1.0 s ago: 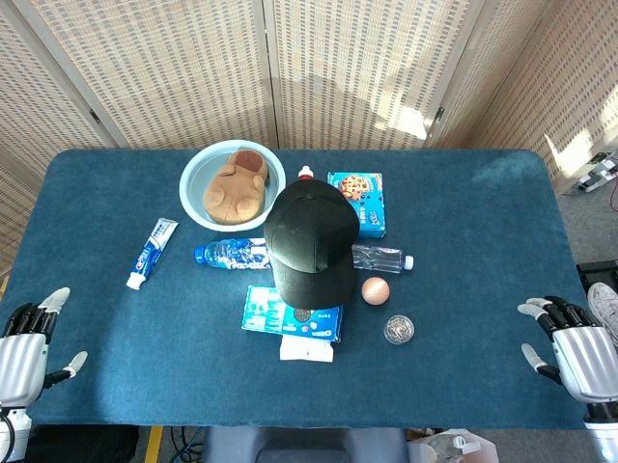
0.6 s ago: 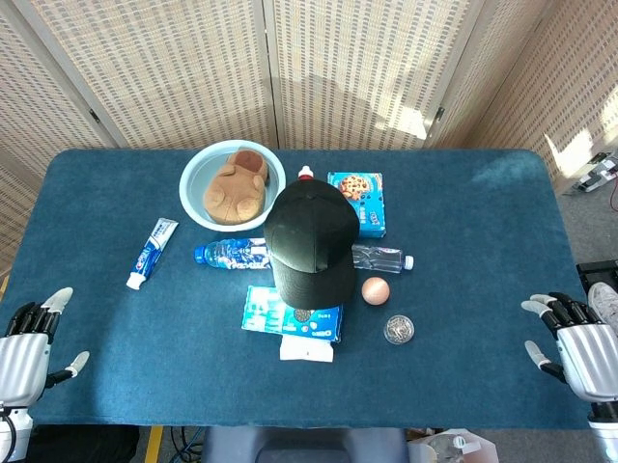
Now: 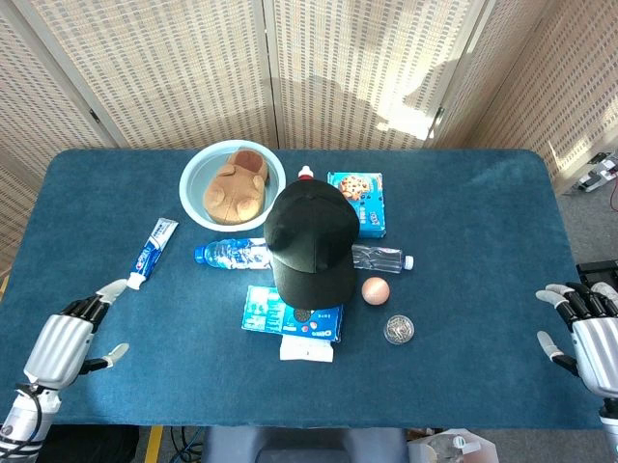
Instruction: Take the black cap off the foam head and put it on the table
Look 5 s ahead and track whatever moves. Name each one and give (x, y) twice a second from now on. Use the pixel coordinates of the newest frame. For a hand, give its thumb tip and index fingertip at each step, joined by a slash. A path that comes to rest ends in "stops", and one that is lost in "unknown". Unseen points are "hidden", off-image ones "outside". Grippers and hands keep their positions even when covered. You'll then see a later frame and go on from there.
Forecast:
black baseball cap: (311, 242) (311, 242) (311, 242) (312, 242) (313, 242) (313, 242) (312, 241) (309, 239) (306, 233) (308, 223) (309, 200)
left robot hand: (127, 345)/(126, 282) (204, 343)/(225, 307) (256, 335)/(273, 309) (285, 320)/(304, 294) (297, 314)/(311, 289) (307, 312)/(319, 287) (309, 310)/(322, 286) (301, 305)/(314, 283) (294, 295)/(307, 276) (301, 273)/(310, 256) (307, 231)/(313, 216)
right robot hand: (540, 334)/(537, 294) (541, 337)/(538, 297) (543, 341)/(540, 302) (549, 342)/(547, 303) (557, 345)/(555, 305) (560, 346)/(558, 306) (559, 347)/(558, 307) (560, 347)/(558, 308) stops

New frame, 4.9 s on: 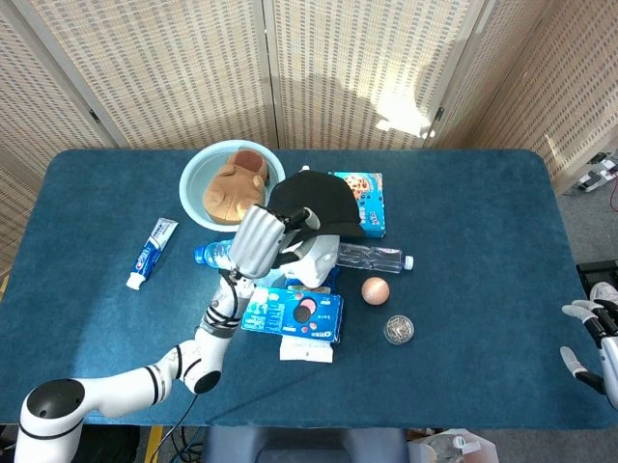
black baseball cap: (313, 207) (293, 172) (232, 149) (178, 195) (174, 240) (188, 257) (190, 274) (198, 280) (199, 288) (191, 288) (187, 287)
left robot hand: (312, 242)/(319, 227) (287, 186)/(289, 172) (212, 162)/(212, 147) (162, 210)/(163, 198) (164, 258)/(166, 248) (186, 284)/(190, 271) (192, 317)/(203, 300) (197, 330)/(212, 307) (190, 342)/(215, 288) (171, 347)/(189, 288) (137, 343)/(139, 277)
right robot hand: (563, 348)/(563, 309) (563, 348)/(563, 309) (552, 346)/(550, 307) (546, 344)/(543, 305) (542, 343)/(538, 304) (544, 344)/(541, 305) (545, 345)/(542, 306) stops

